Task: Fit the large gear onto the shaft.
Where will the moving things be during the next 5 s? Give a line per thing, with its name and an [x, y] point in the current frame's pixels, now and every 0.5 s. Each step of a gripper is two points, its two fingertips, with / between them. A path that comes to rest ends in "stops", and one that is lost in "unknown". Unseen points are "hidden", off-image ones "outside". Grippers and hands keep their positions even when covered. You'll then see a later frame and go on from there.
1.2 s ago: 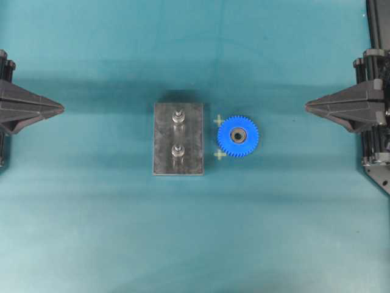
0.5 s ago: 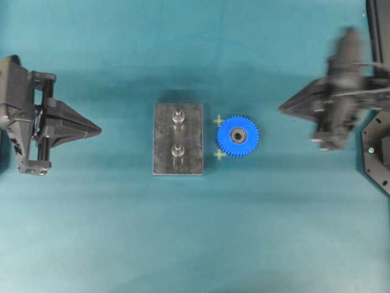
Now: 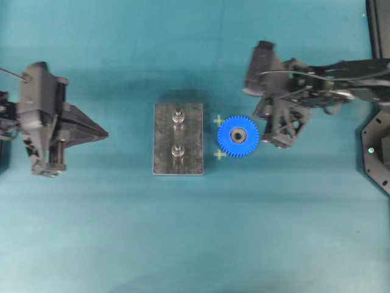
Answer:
large blue gear: [238, 136] [238, 136] [238, 136] [238, 136] [238, 136] [238, 136] [238, 136] [232, 133] [201, 119] [178, 115] [178, 112]
robot's right gripper: [256, 114]/[256, 114] [241, 134]/[247, 102] [240, 134]/[245, 105] [236, 136]/[241, 107] [241, 139]/[246, 110] [239, 141]/[246, 109] [242, 136]/[246, 118] [236, 130]/[240, 112] [199, 112]/[204, 93] [178, 108]/[184, 89] [180, 104]/[186, 86]

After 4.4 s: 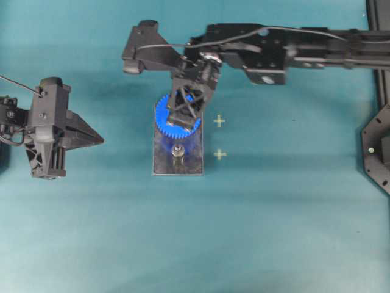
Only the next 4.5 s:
robot's right gripper: [179, 111]/[185, 92] [180, 104]/[186, 86] [179, 105]/[186, 87] [180, 105]/[186, 87] [179, 106]/[188, 80] [171, 115]/[179, 89] [165, 113]/[174, 87] [169, 124]/[177, 97] [178, 120]/[186, 93] [176, 127]/[184, 101]

